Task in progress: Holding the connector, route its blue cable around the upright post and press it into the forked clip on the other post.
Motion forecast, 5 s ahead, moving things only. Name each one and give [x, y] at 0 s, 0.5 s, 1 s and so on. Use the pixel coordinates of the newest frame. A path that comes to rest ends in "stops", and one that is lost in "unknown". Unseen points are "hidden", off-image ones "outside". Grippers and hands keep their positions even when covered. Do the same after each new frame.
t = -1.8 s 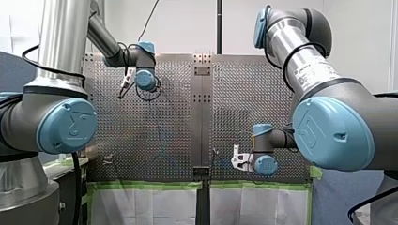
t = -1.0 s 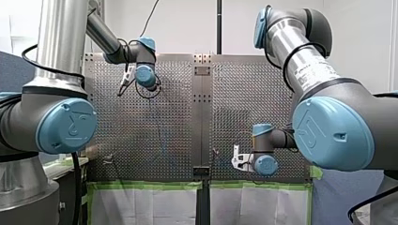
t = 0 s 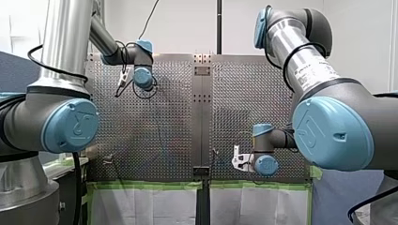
robot's left gripper: [149, 86] [144, 88] [148, 88] [148, 89] [152, 89] [154, 89] [152, 89] [151, 100] [152, 105] [156, 116] [157, 130]

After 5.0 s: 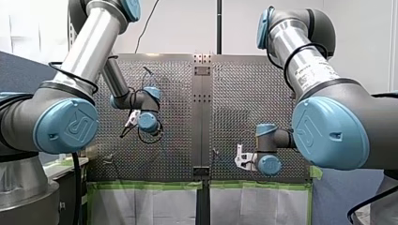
robot's left gripper: [157, 130] [160, 139] [161, 145] [162, 142] [161, 142] [165, 146] [167, 154] [168, 159] [170, 160] [175, 172] [184, 174]

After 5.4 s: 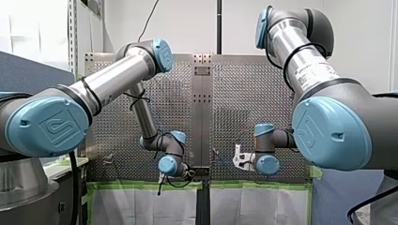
robot's left gripper: [192, 175] [196, 174] [192, 174] [195, 173] [197, 172] [204, 169] [208, 167] [202, 163] [199, 158] [202, 163] [202, 165]
robot's right gripper: [253, 159] [253, 159] [250, 158] [250, 160] [248, 171] [246, 168] [245, 167] [242, 165] stops

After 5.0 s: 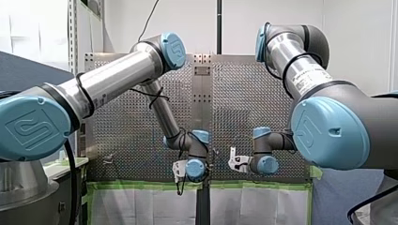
robot's left gripper: [202, 165] [196, 162] [196, 160] [196, 160] [197, 160] [198, 161] [198, 161] [202, 160] [204, 154] stops
robot's right gripper: [241, 164] [241, 163] [240, 163] [239, 164] [239, 164] [240, 164] [242, 164] [244, 164] [247, 154] [249, 153] [251, 153]

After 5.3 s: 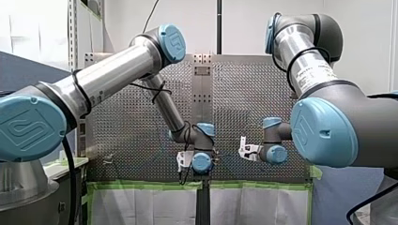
robot's left gripper: [205, 156] [204, 158] [202, 159] [200, 158] [199, 159] [199, 160] [200, 159] [197, 158] [198, 162] [198, 162] [198, 159]
robot's right gripper: [251, 152] [250, 152] [251, 153] [252, 155] [253, 156] [255, 156] [254, 156] [255, 154] [254, 155] [255, 161] [256, 158]

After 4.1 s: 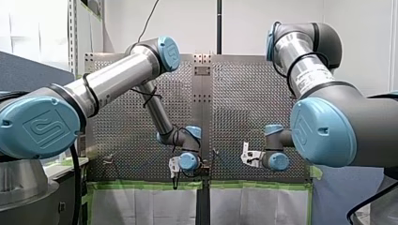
robot's left gripper: [198, 162] [198, 162] [198, 157] [198, 155] [197, 153] [196, 151] [194, 150] [193, 150] [194, 152] [199, 159] [202, 161]
robot's right gripper: [254, 157] [255, 160] [259, 158] [265, 156] [272, 155] [275, 153] [278, 159] [280, 152] [280, 148] [278, 149] [277, 150]

